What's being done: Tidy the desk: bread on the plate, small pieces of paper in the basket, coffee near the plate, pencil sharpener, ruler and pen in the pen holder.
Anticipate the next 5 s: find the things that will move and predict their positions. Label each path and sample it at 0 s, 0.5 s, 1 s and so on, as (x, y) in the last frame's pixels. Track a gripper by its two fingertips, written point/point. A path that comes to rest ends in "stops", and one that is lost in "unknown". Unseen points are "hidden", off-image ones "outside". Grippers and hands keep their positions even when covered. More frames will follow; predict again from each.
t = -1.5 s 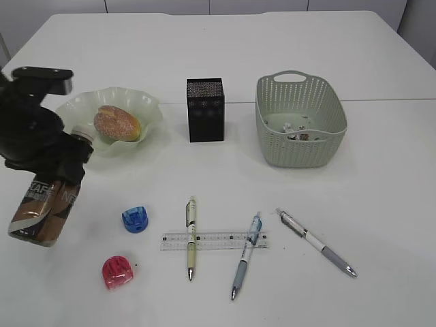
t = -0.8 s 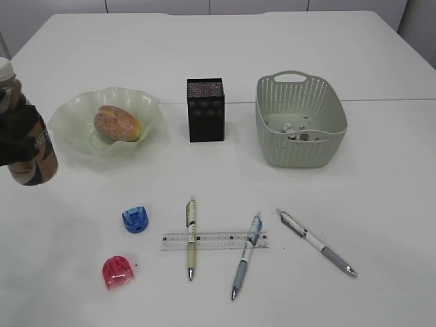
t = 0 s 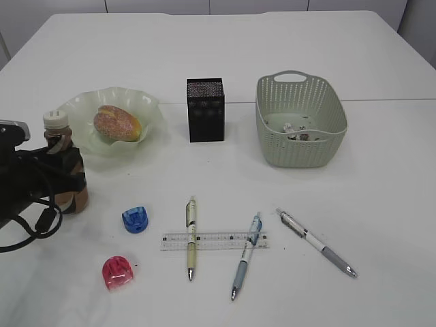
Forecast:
robot's left gripper: (69, 154)/(84, 156) (70, 153)/(88, 155) (64, 151)/(98, 156) (31, 92)/(70, 96) outside/(14, 94) outside (55, 213)/(85, 205) (114, 206)/(143, 197) (97, 190)/(130, 185) (94, 202)/(127, 196) (109, 208)/(141, 203)

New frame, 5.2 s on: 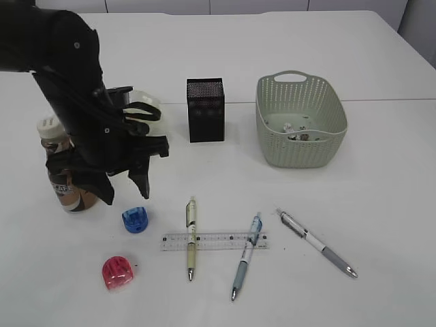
robot's left gripper: (119, 203)/(150, 198) (119, 212)/(149, 207) (128, 210)/(157, 204) (122, 213)/(152, 209) (123, 210)/(152, 206) (125, 208)/(148, 205) (125, 213)/(159, 207) (122, 217)/(161, 210) (121, 223)/(158, 217) (123, 226)/(156, 221) (126, 228)/(157, 223)

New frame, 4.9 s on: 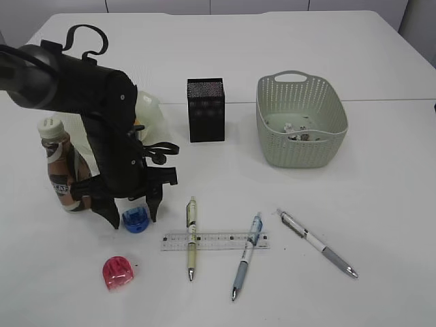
blue pencil sharpener: (135, 219) (135, 219) (135, 219) (135, 219) (135, 219) (135, 219) (137, 215) (146, 198) (172, 157) (185, 114) (196, 79)
robot's left gripper: (125, 228)/(157, 223) (127, 228)/(157, 223) (126, 227)/(155, 222) (124, 226)/(154, 221) (126, 227)/(155, 222) (128, 233)/(157, 228) (132, 231)/(152, 228) (143, 208)/(162, 207) (172, 169)/(191, 168) (193, 117)/(209, 116) (203, 65)/(218, 64)

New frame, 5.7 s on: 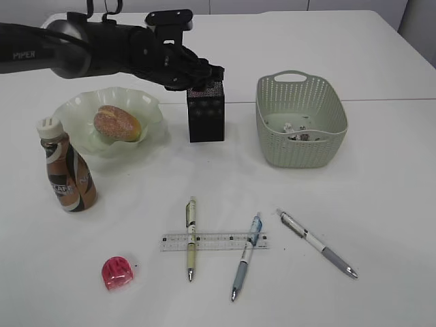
robot's left gripper: (209, 84)/(223, 85) (210, 83)/(224, 83) (210, 84)/(225, 84) (208, 83)/(228, 84) (203, 86)/(225, 89) (174, 52)/(201, 54) (147, 90)/(174, 90) (133, 141)/(161, 146) (58, 232)/(78, 252) (105, 227)/(118, 256) (111, 253)/(124, 283)

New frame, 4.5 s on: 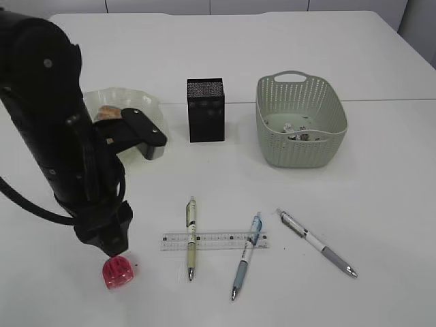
pink pencil sharpener: (117, 272) (117, 272) (117, 272) (117, 272) (117, 272) (117, 272) (119, 272) (122, 265) (134, 208) (157, 108) (184, 48)
robot's left gripper: (105, 225)/(118, 254) (111, 252)/(124, 282) (111, 261)/(122, 291) (113, 259)/(124, 289) (113, 265)/(124, 295) (113, 271)/(122, 298) (117, 278)/(126, 297) (109, 268)/(123, 284) (123, 230)/(143, 241) (160, 93)/(181, 102) (184, 51)/(203, 56)

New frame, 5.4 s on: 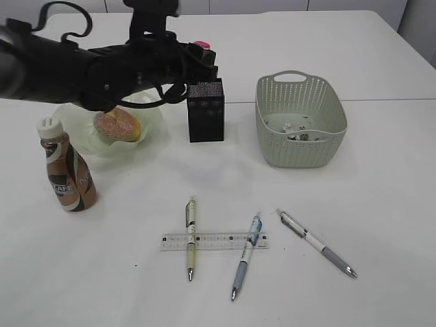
pink pencil sharpener: (201, 52) (203, 57) (204, 64) (204, 74) (204, 74) hidden hidden hidden hidden hidden hidden
robot's left gripper: (207, 55)/(224, 60) (212, 66)/(228, 71) (211, 69)/(227, 72) (211, 78)/(226, 82) (209, 78)/(227, 81) (205, 84)/(226, 86) (195, 51)/(215, 52) (156, 62)/(176, 69) (184, 134)/(192, 153) (231, 159)/(240, 178) (227, 224)/(233, 247)

